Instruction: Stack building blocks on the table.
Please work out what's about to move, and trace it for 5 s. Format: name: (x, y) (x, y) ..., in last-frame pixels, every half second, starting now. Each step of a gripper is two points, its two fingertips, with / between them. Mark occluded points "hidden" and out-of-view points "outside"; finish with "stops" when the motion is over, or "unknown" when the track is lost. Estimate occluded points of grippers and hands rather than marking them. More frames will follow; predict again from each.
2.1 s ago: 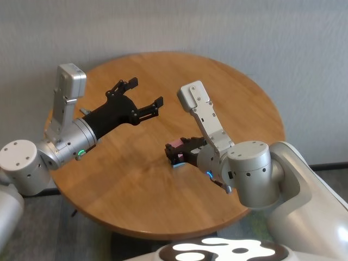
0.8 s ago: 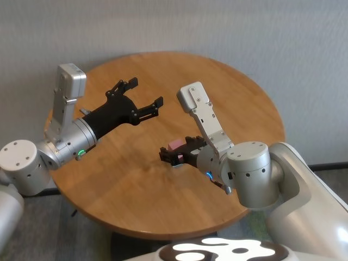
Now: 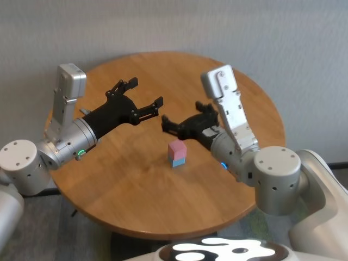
left gripper: (136, 82)/(161, 101) (136, 82)/(161, 101) (136, 82)/(161, 101) (136, 82)/(161, 101) (136, 82)/(161, 101) (136, 82)/(161, 101) (136, 82)/(161, 101) (136, 82)/(161, 101) (136, 82)/(161, 101) (135, 82)/(161, 101) (125, 91)/(153, 105)
right gripper: (164, 119)/(198, 105) (177, 107)/(212, 92) (186, 100)/(221, 86) (189, 97)/(225, 83) (190, 95)/(225, 81) (190, 94)/(224, 80) stops

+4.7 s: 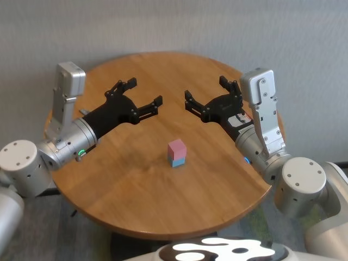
left gripper: (135, 82)/(160, 100) (119, 97)/(148, 108) (107, 109)/(138, 117) (97, 121)/(128, 127) (88, 127)/(119, 135) (84, 129)/(115, 139) (84, 130)/(114, 139) (78, 130)/(109, 138) (77, 130)/(108, 138) (74, 126)/(104, 134) (73, 125)/(103, 132)

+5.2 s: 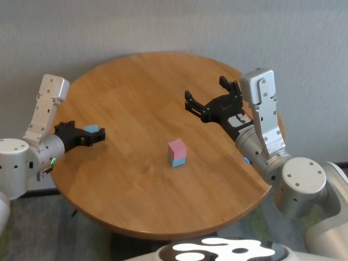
blue block: (92, 134) (92, 134) (92, 134) (92, 134) (92, 134) (91, 133) (90, 133) (85, 136) (78, 137) (90, 129) (101, 123)
left gripper: (73, 125)/(103, 132) (76, 125)/(104, 131) (75, 124)/(104, 130) (77, 125)/(103, 130) (79, 125)/(101, 130) (80, 125)/(100, 129) (82, 125)/(98, 129) (77, 128)/(94, 132) (71, 128)/(88, 134) (85, 119)/(101, 128) (97, 112)/(111, 123)

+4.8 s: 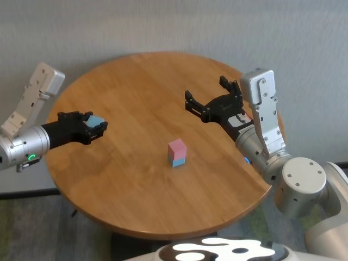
blue block: (96, 126) (109, 118) (125, 123) (142, 128) (158, 133) (150, 124) (157, 127) (160, 121) (158, 126) (165, 132) (171, 138)
left gripper: (91, 115)/(105, 126) (105, 107)/(119, 118) (123, 111)/(135, 123) (141, 115)/(151, 129) (158, 119)/(167, 134) (151, 110)/(160, 126) (158, 113)/(167, 129) (161, 108)/(169, 123) (159, 112)/(167, 127) (167, 118)/(175, 134) (174, 124)/(180, 140)

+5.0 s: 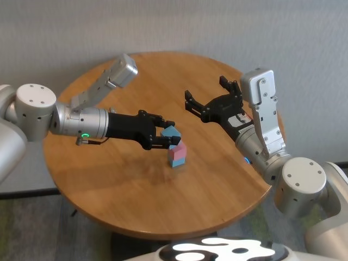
blue block: (171, 138) (173, 136) (177, 136) (182, 140) (181, 142) (179, 144) (178, 144) stops
left gripper: (174, 124)/(180, 140) (176, 122)/(182, 139) (181, 122)/(186, 139) (185, 127)/(190, 142) (184, 129)/(189, 145) (182, 131)/(188, 147) (181, 131)/(186, 146) stops

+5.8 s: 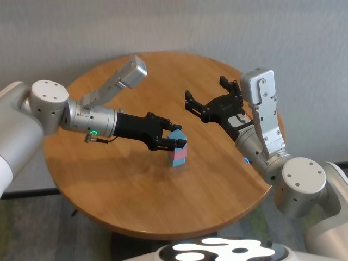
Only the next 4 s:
left gripper: (181, 128)/(185, 144) (181, 128)/(186, 146) (177, 120)/(186, 143) (170, 112)/(181, 137) (160, 104)/(174, 128) (145, 94)/(163, 117) (126, 83)/(151, 104) (114, 73)/(143, 94) (107, 66)/(138, 85)
right gripper: (188, 94)/(222, 79) (188, 94)/(222, 79) (188, 94)/(222, 79) (188, 94)/(222, 79) (188, 93)/(223, 79) (190, 88)/(226, 73) (191, 82)/(230, 66) (189, 84)/(227, 68) (192, 88)/(231, 71)

